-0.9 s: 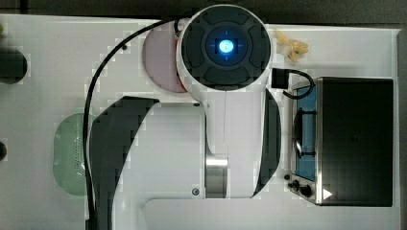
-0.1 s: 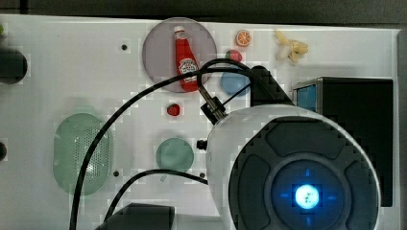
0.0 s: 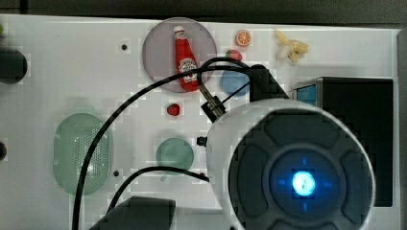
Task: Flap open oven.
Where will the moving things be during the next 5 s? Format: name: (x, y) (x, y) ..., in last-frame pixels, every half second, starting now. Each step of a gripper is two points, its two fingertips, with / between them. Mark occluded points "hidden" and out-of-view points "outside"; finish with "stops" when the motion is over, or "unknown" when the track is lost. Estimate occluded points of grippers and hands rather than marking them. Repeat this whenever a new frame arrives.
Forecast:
blue oven door with black handle: (305, 132) hidden (305, 132) (305, 132) (305, 132) (305, 132) (305, 132) (305, 132) (298, 132) (281, 132) (274, 131)
gripper: (241, 148)/(223, 124) (237, 140)/(228, 128) (259, 150)/(248, 141) (314, 146)/(302, 141) (333, 144)/(321, 141) (316, 144)/(305, 142) (316, 142)/(306, 140) (316, 139)/(305, 139) (304, 135)/(294, 135) (282, 129)/(272, 129) (252, 131)/(244, 132)

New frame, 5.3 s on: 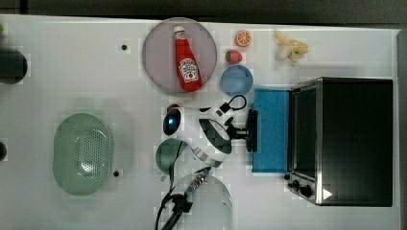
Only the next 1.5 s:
gripper: (247, 136)/(240, 136) (246, 136)/(239, 136) (231, 124)/(223, 118) (223, 119)/(216, 110)

